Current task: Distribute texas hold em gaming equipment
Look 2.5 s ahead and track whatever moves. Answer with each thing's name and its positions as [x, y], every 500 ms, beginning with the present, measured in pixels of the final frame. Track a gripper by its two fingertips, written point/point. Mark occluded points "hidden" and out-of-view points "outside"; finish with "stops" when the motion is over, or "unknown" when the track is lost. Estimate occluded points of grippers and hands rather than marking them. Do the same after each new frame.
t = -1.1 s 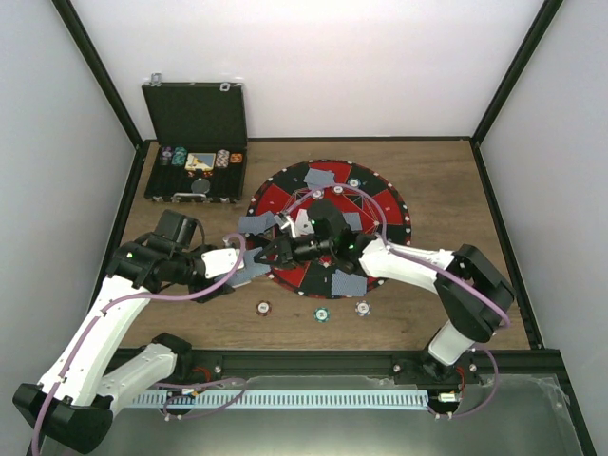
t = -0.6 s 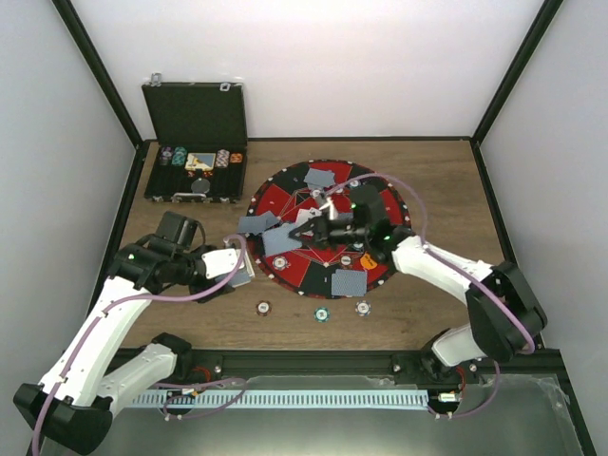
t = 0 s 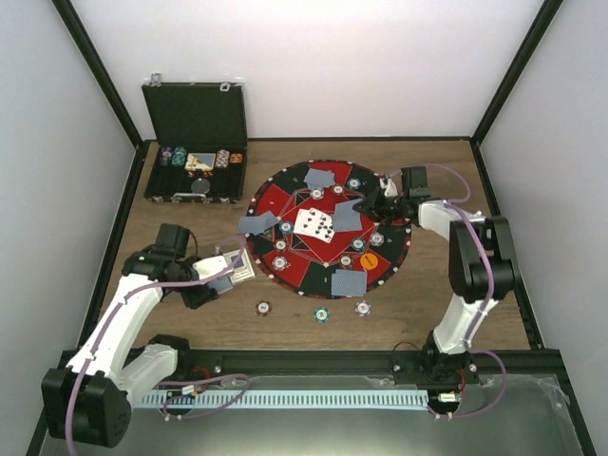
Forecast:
deck of blue-backed cards: [214, 283] [207, 298] [211, 299] stops
robot's left gripper: [209, 275]/[217, 296] [205, 291]/[211, 311] [210, 290]/[215, 310] [208, 279]/[216, 312] [205, 218]/[228, 244] [192, 212]/[225, 222]
robot's right gripper: [354, 208]/[354, 208] [359, 209]/[362, 212] [356, 201]/[372, 214] [359, 193]/[382, 208] [392, 190]/[422, 204] [422, 211]/[455, 227]

